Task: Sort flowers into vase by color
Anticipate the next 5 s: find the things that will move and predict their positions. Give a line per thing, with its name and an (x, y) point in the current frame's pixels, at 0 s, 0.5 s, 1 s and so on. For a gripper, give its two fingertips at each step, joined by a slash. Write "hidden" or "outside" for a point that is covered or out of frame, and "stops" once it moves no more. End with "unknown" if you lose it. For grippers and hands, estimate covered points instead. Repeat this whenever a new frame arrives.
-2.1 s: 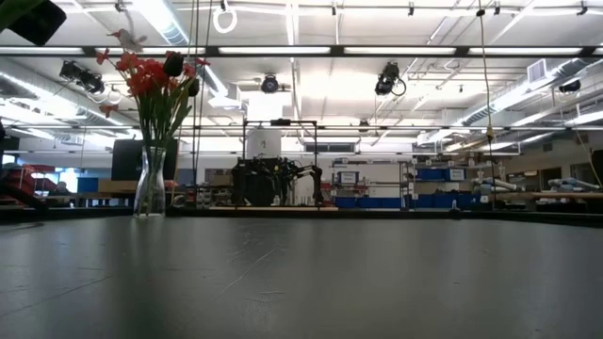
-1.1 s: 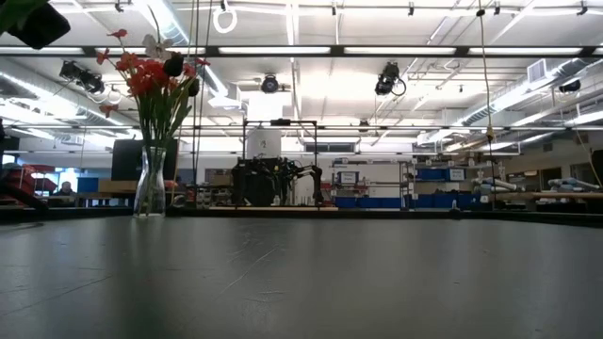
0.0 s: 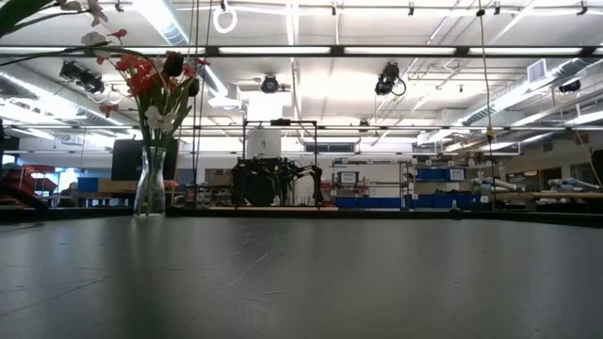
robot's left gripper: outside outside outside outside outside outside (160, 25)/(160, 25) (155, 51)/(155, 51) (150, 52)/(150, 52) (148, 66)/(148, 66) (157, 88)/(157, 88)
robot's right gripper: outside outside outside outside outside outside outside outside outside outside (498, 29)/(498, 30)

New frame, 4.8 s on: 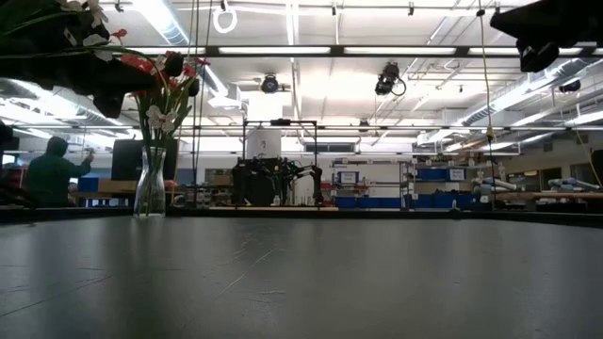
robot's left gripper: (154, 82)/(154, 82) (158, 90)/(158, 90) (161, 93)/(161, 93) (159, 93)/(159, 93) (152, 88)/(152, 88) (153, 93)/(153, 93) (154, 105)/(153, 104) stops
robot's right gripper: (494, 20)/(493, 20) (488, 32)/(488, 32) (483, 53)/(482, 54) (482, 68)/(481, 68) (485, 71)/(485, 71) (486, 70)/(486, 71) (487, 73)/(484, 75) stops

